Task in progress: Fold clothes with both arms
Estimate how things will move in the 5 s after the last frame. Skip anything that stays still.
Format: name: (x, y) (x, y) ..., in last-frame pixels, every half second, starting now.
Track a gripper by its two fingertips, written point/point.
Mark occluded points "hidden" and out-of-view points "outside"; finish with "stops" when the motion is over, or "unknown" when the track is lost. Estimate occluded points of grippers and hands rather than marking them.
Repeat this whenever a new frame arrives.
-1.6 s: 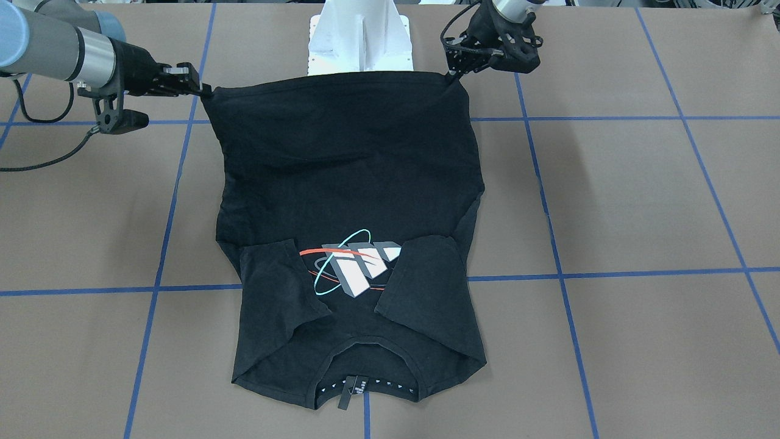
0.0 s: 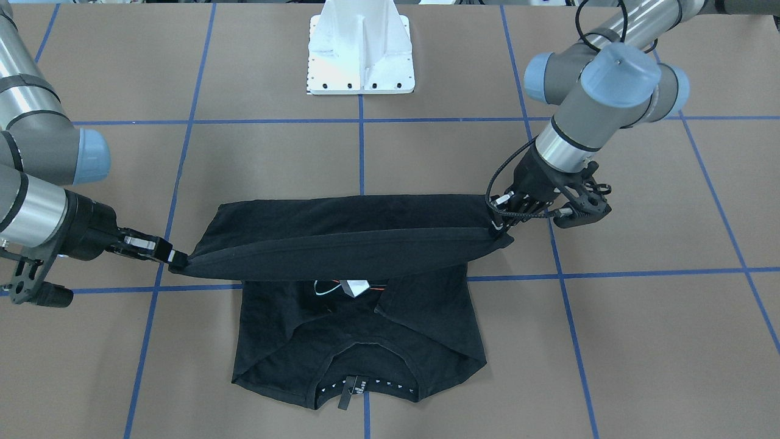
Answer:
robot's left gripper: (494, 234)/(493, 234) (494, 263)/(493, 263) (503, 279)/(502, 279) (502, 297)/(501, 297) (497, 305)/(496, 305) (511, 316)/(510, 316) (518, 320)/(517, 320) (517, 322)/(516, 322) (510, 319)/(505, 320) (525, 311)/(493, 320) (531, 303)/(491, 312)
robot's right gripper: (184, 257)/(184, 257) (197, 292)/(196, 292) (193, 308)/(192, 308) (189, 320)/(188, 320) (202, 332)/(201, 332) (199, 338)/(198, 338) (176, 346)/(175, 346) (184, 349)/(182, 349) (195, 349)/(194, 349) (206, 350)/(185, 343) (220, 331)/(180, 319)

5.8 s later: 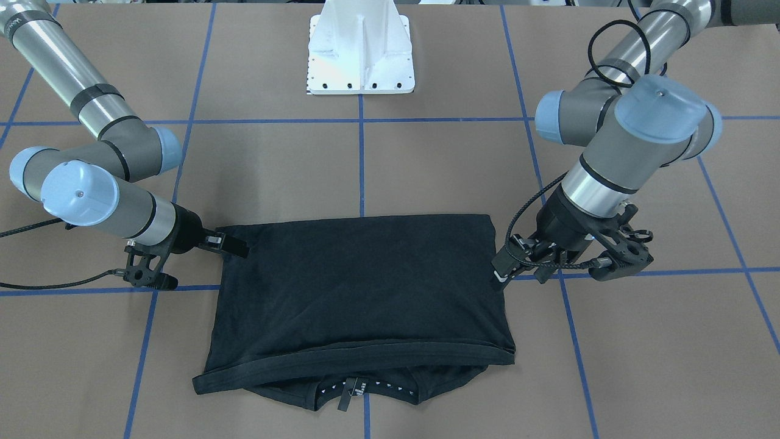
black T-shirt: (360, 306) (360, 306) (360, 306) (360, 306) (359, 297) (358, 267) (357, 236) (357, 215) (358, 207) stops
robot's left gripper: (537, 282)/(496, 289) (534, 276)/(493, 284) (533, 275)/(492, 283) (533, 275)/(492, 283) (534, 276)/(493, 283) (534, 276)/(493, 283) (537, 274)/(497, 282) (537, 270)/(497, 276) (537, 269)/(497, 275) (526, 258)/(487, 264) (514, 244)/(477, 250)
robot's right gripper: (246, 255)/(210, 248) (243, 246)/(208, 239) (248, 242)/(213, 235) (244, 243)/(222, 239) (233, 236)/(232, 236) (252, 192)/(251, 192) (296, 127)/(295, 127) (323, 79)/(322, 79) (332, 75)/(319, 77) (320, 113)/(285, 118) (295, 152)/(258, 157)

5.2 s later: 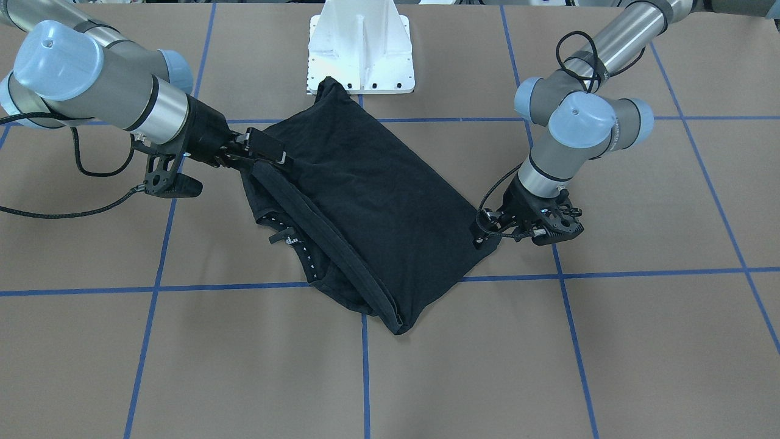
black T-shirt: (358, 207) (358, 207) (358, 207) (358, 207) (359, 208) (361, 211) (371, 228) (371, 239) (369, 248) (367, 255) (367, 255)
robot's left gripper: (513, 240)/(477, 247) (510, 237)/(476, 244) (499, 232)/(468, 238) (494, 233)/(470, 237) (484, 235)/(475, 237) (484, 240)/(483, 241) (491, 274)/(490, 274) (465, 315)/(463, 316) (445, 345)/(443, 345) (455, 352)/(436, 357) (495, 340)/(450, 349)
robot's right gripper: (291, 165)/(254, 169) (289, 171)/(252, 174) (288, 171)/(251, 174) (288, 172)/(251, 175) (287, 173)/(250, 175) (289, 172)/(252, 174) (290, 172)/(253, 174) (291, 171)/(254, 173) (290, 172)/(253, 175) (290, 178)/(253, 180) (307, 196)/(268, 198)

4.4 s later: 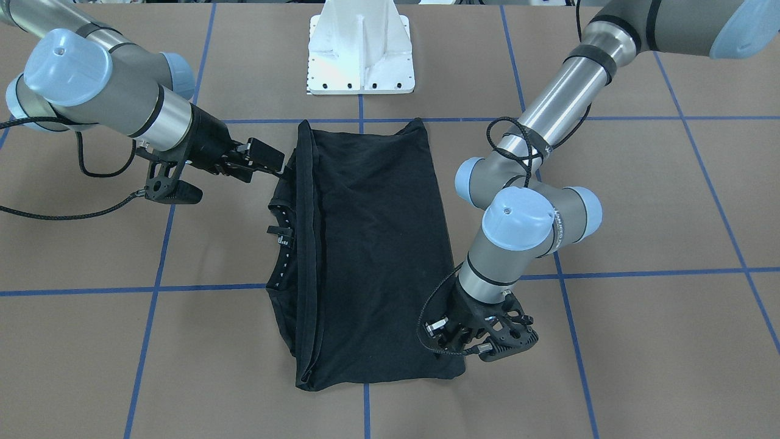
robot's left gripper: (451, 351)/(438, 355) (486, 345)/(443, 355) (524, 319)/(482, 324) (551, 305)/(510, 308) (555, 303)/(513, 307) stops
robot's right gripper: (290, 176)/(253, 178) (303, 193)/(265, 194) (317, 202)/(275, 204) (334, 200)/(290, 201) (328, 209)/(285, 210) (321, 214)/(279, 216) (306, 224)/(263, 227) (274, 231)/(229, 235) (247, 224)/(200, 229) (284, 188)/(238, 194) (318, 139)/(276, 143)

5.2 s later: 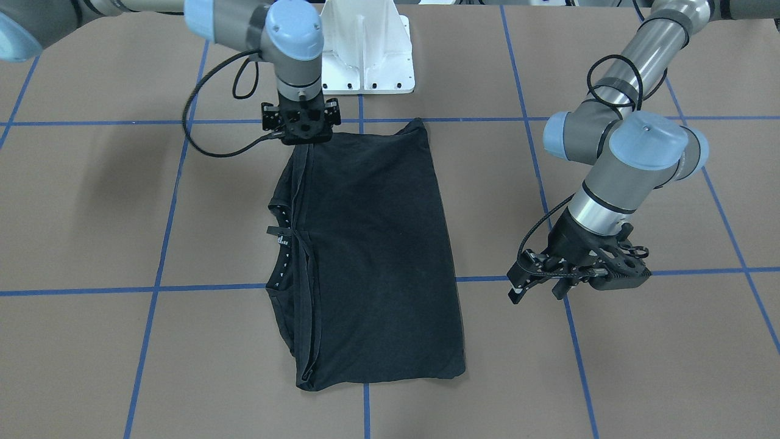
robot's right gripper: (327, 125)/(287, 129) (322, 133)/(290, 136) (320, 131)/(306, 133) (314, 138)/(302, 140) (314, 137)/(302, 139) (305, 140)/(305, 140) (297, 142)/(297, 142) (277, 131)/(277, 131) (268, 125)/(265, 125) (282, 135)/(253, 135) (295, 161)/(253, 164)

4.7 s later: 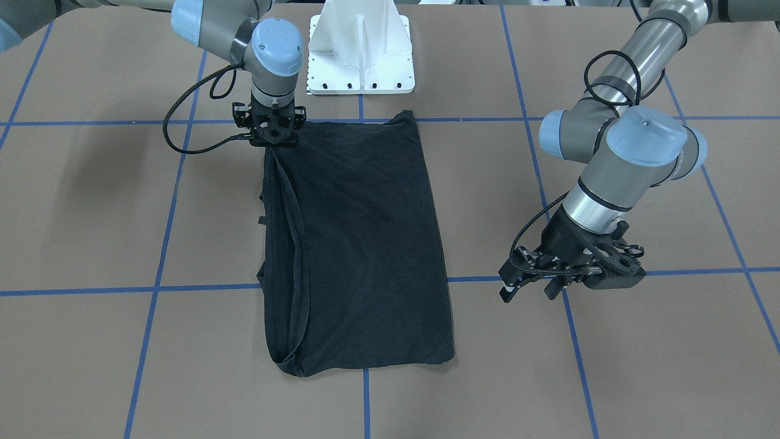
robot's left gripper: (546, 298)/(505, 300) (545, 298)/(504, 300) (545, 298)/(503, 300) (545, 298)/(503, 300) (544, 298)/(502, 300) (543, 298)/(501, 300) (542, 298)/(500, 299) (539, 297)/(496, 297) (537, 288)/(492, 285) (536, 282)/(490, 277) (536, 281)/(490, 276)
robot's right gripper: (289, 143)/(251, 143) (300, 175)/(258, 180) (302, 188)/(261, 195) (297, 189)/(257, 196) (288, 194)/(247, 200) (266, 202)/(224, 209) (237, 201)/(192, 208) (266, 205)/(220, 215) (297, 230)/(253, 242) (303, 245)/(261, 258) (309, 245)/(268, 257)

